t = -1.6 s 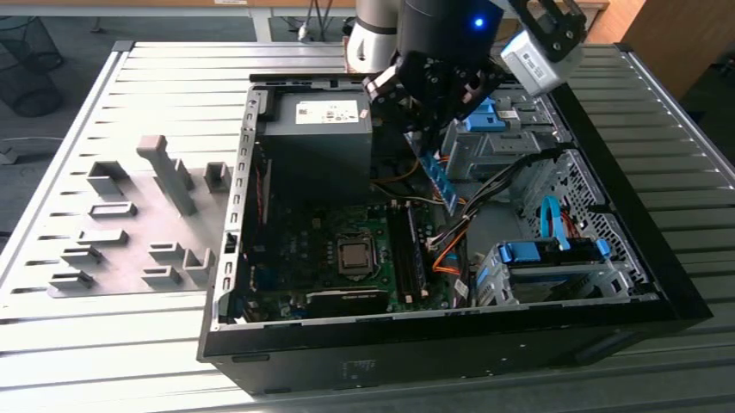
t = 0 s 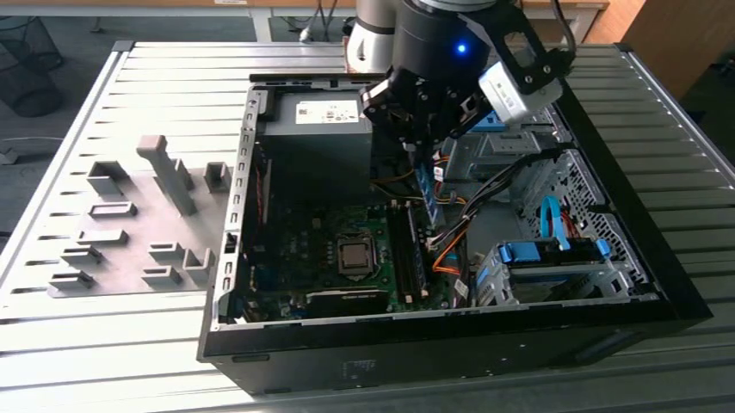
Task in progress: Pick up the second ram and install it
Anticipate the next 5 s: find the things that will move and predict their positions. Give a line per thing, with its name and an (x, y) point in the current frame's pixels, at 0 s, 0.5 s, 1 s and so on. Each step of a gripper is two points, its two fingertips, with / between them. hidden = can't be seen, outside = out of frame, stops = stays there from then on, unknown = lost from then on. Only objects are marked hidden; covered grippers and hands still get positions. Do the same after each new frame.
blue RAM stick: (424, 187) (422, 191) (421, 196) (419, 200) (418, 204) (417, 208) (416, 212) (416, 213) (416, 214) (416, 215) (414, 220)
gripper: (419, 170)/(416, 170) (417, 174)/(414, 174) (416, 177)/(413, 178) (415, 182)/(412, 183) (414, 187)/(411, 188) (413, 192)/(410, 192) (412, 193)/(409, 194) stops

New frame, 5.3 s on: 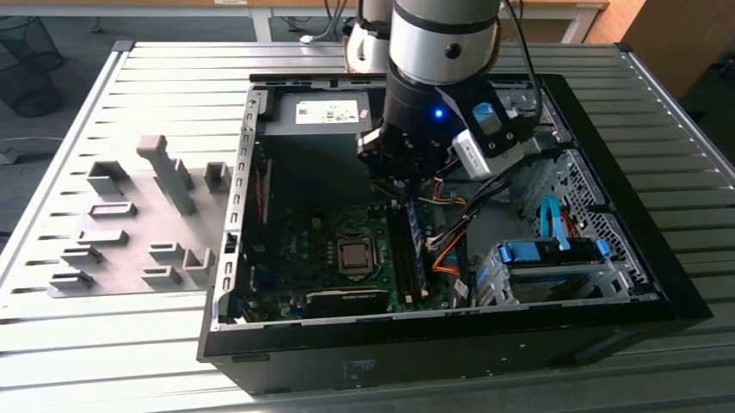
blue RAM stick: (413, 224) (412, 232) (411, 235) (411, 239) (410, 243) (410, 246) stops
gripper: (409, 201)/(406, 202) (408, 209)/(405, 210) (408, 214)/(405, 214) (406, 218)/(403, 218) (405, 221)/(402, 222) (404, 225)/(401, 225) (404, 226)/(401, 226) (404, 226)/(401, 226) (404, 226)/(401, 227) (404, 229)/(401, 229) (403, 232)/(400, 233)

